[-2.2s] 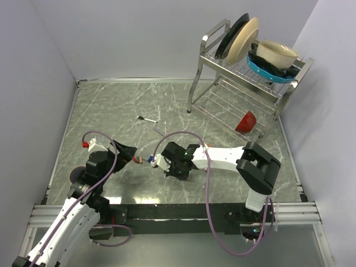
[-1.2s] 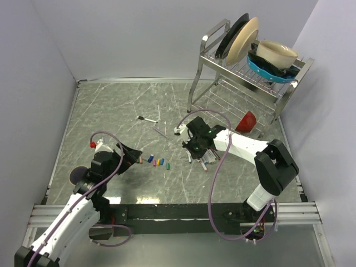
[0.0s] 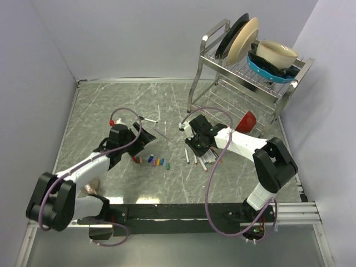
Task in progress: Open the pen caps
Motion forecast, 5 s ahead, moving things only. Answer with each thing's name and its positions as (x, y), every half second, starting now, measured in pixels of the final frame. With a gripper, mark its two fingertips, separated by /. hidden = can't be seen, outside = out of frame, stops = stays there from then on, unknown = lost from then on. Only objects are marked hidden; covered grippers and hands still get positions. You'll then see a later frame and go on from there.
lilac pen: (160, 132) (160, 132) hidden hidden hidden (180, 141) (184, 143) (184, 148) (185, 152) stops
robot's left gripper: (143, 148)/(155, 138) (155, 136)/(161, 131) (158, 136)/(159, 135) (155, 141)/(156, 140) (168, 148)/(169, 148) (183, 146)/(183, 146) (186, 147)/(187, 147) (176, 141)/(182, 140) (182, 140)/(183, 139) (164, 130)/(164, 130) (132, 137)/(132, 137)
robot's right gripper: (196, 155)/(198, 153) (195, 149)/(197, 146) (195, 148)/(197, 145) (192, 151)/(195, 148) (188, 156)/(190, 151) (183, 161)/(184, 156) (184, 157)/(184, 157) (185, 163)/(185, 162) (186, 165)/(186, 165) (181, 165)/(181, 164) (186, 165)/(187, 164)

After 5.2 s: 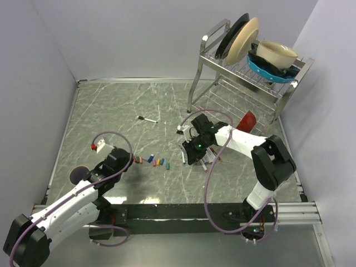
lilac pen: (184, 151) (187, 155) (190, 156) stops
white marker with black tip: (147, 120) (147, 120) (147, 120) (147, 120) (147, 120) (147, 120) (147, 120) (146, 122) (142, 130) (139, 132) (139, 132)
black pen cap: (141, 118) (141, 118) (141, 118) (141, 118) (141, 118) (141, 118) (141, 118) (140, 119) (139, 124) stops
robot's left gripper: (130, 154)/(131, 154) (129, 164)/(130, 164) (129, 167)/(132, 163) (127, 169)/(134, 160) (126, 141)/(139, 129) (135, 114)/(145, 104) (134, 121)/(141, 114) (135, 123)/(142, 116) (137, 123)/(137, 122) (135, 129)/(138, 126) (141, 117)/(146, 116)
robot's right gripper: (189, 164)/(190, 163) (192, 163)/(193, 161) (191, 163)/(193, 162) (190, 159)/(192, 157) (194, 149)/(196, 144) (196, 147)/(198, 141) (196, 147)/(198, 141) (196, 147)/(198, 142) (196, 147)/(198, 142) (194, 149)/(196, 144) (194, 150)/(196, 145)

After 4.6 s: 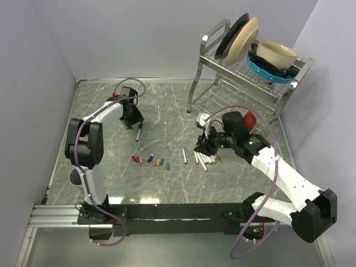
white marker with black tip: (139, 132) (139, 132) (139, 132) (138, 132) (141, 132) (164, 127) (178, 131) (184, 136) (182, 139) (179, 149) (187, 156)
black pen cap: (140, 126) (140, 126) (140, 126) (140, 126) (141, 125) (161, 117) (175, 122) (181, 128) (178, 132) (143, 119) (138, 142)
robot's left gripper: (133, 128)/(141, 123) (140, 117)/(145, 117) (140, 125)/(144, 125) (138, 126)/(143, 126) (141, 126)/(141, 126) (161, 117)/(161, 117) (178, 124)/(178, 124) (183, 130)/(183, 130) (180, 131)/(180, 131) (139, 115)/(139, 115) (138, 149)/(138, 149)
robot's right gripper: (194, 149)/(196, 144) (194, 150)/(196, 145) (194, 150)/(196, 145) (193, 150)/(195, 145) (193, 150)/(195, 145) (186, 158)/(188, 149) (182, 154)/(185, 149) (183, 147)/(185, 145) (183, 150)/(183, 150) (179, 158)/(179, 158) (188, 164)/(188, 164)

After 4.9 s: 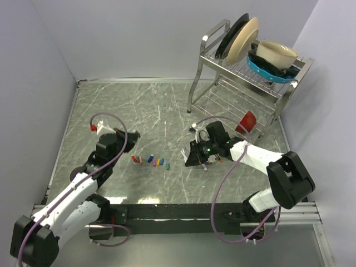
white marker with black tip: (186, 156) (190, 156) (185, 156) (180, 157) (175, 157) (175, 157) (175, 157) (179, 156) stops
black pen cap: (137, 135) (138, 166) (139, 167) (139, 169) stops
white marker with green tip: (185, 156) (185, 156) (184, 158) (182, 161) stops
robot's left gripper: (138, 134)/(138, 134) (137, 165)/(137, 165) (138, 168)/(138, 167) (136, 171)/(143, 165) (129, 159)/(140, 150) (155, 157)/(155, 157) (171, 155)/(171, 155) (177, 156)/(177, 156) (179, 159)/(179, 159) (169, 147)/(178, 147) (123, 136)/(140, 134)
robot's right gripper: (186, 164)/(186, 164) (191, 164)/(191, 164) (189, 164)/(192, 163) (190, 155)/(192, 152) (208, 143)/(211, 137) (221, 136)/(225, 130) (222, 135)/(227, 130) (222, 136)/(226, 130) (222, 135)/(227, 130) (225, 134)/(229, 129) (224, 141)/(236, 125)

